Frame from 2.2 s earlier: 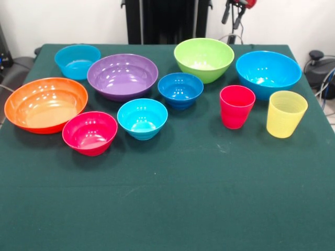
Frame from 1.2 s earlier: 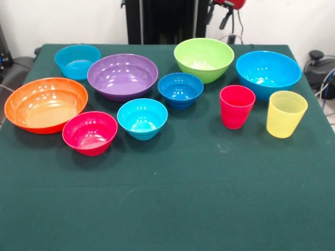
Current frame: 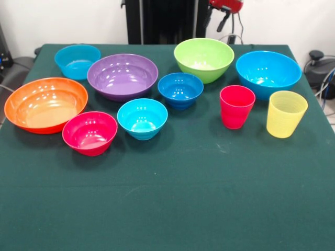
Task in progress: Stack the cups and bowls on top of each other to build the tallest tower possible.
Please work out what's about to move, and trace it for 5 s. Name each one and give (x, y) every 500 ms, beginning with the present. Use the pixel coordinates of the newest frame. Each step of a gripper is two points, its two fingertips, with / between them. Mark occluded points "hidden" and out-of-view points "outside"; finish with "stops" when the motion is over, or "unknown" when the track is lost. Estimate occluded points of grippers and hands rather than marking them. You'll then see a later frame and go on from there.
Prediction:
gripper: (218, 31)/(208, 27) (217, 34)/(207, 31) (219, 37)/(209, 34) (223, 38)/(213, 36) (225, 40)/(215, 39) (226, 42)/(216, 40) (228, 44)/(218, 42) (229, 44)/(219, 42) (233, 43)/(223, 42) (239, 43)/(228, 42) (243, 43)/(232, 43)

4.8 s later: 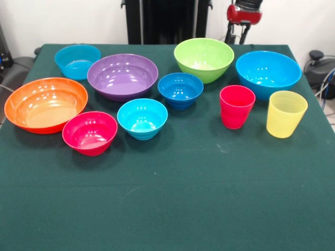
gripper: (241, 43)/(230, 43) (245, 43)/(234, 42) (245, 41)/(234, 41) (245, 40)/(234, 40) (243, 41)/(232, 40) (243, 41)/(232, 40) (243, 41)/(231, 40) (241, 41)/(230, 40) (235, 41)/(224, 40) (231, 41)/(220, 40) (230, 40)/(219, 40)

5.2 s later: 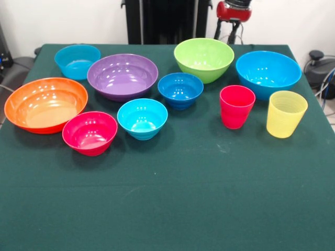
gripper: (231, 40)/(220, 40) (237, 41)/(226, 40) (241, 40)/(230, 40) (243, 40)/(232, 40) (238, 39)/(226, 38) (235, 37)/(223, 37) (233, 37)/(222, 37) (227, 37)/(215, 36) (223, 37)/(212, 36) (223, 37)/(212, 36) (222, 39)/(210, 38)

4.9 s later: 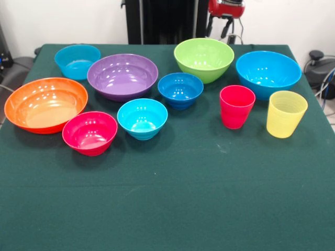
gripper: (222, 38)/(211, 37) (221, 43)/(210, 42) (221, 45)/(210, 44) (222, 45)/(211, 44) (225, 42)/(213, 41) (227, 41)/(215, 39) (226, 38)/(215, 37) (226, 37)/(215, 36) (227, 37)/(215, 37) (220, 36)/(208, 35) (219, 37)/(207, 36)

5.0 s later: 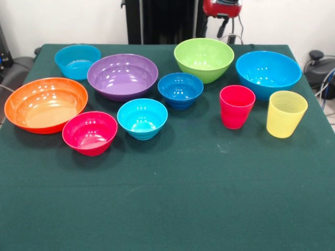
gripper: (219, 37)/(207, 36) (220, 37)/(208, 36) (221, 38)/(209, 37) (224, 39)/(211, 38) (226, 43)/(213, 43) (227, 46)/(215, 46) (227, 48)/(214, 47) (229, 46)/(216, 45) (234, 40)/(221, 39) (238, 35)/(225, 35) (237, 35)/(223, 35)

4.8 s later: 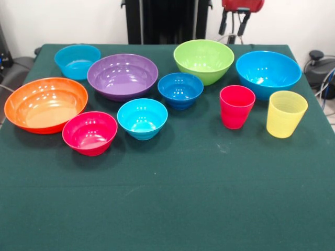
green bowl: (204, 61) (204, 61) (204, 61) (207, 59) (207, 55) (206, 51) (206, 51) (189, 46) stops
gripper: (239, 35)/(226, 34) (235, 36)/(221, 35) (231, 40)/(218, 40) (221, 46)/(209, 45) (215, 49)/(203, 48) (214, 50)/(202, 50) (213, 51)/(201, 50) (208, 51)/(206, 50) (207, 51)/(206, 51) (209, 52)/(207, 52) (210, 53)/(209, 52)

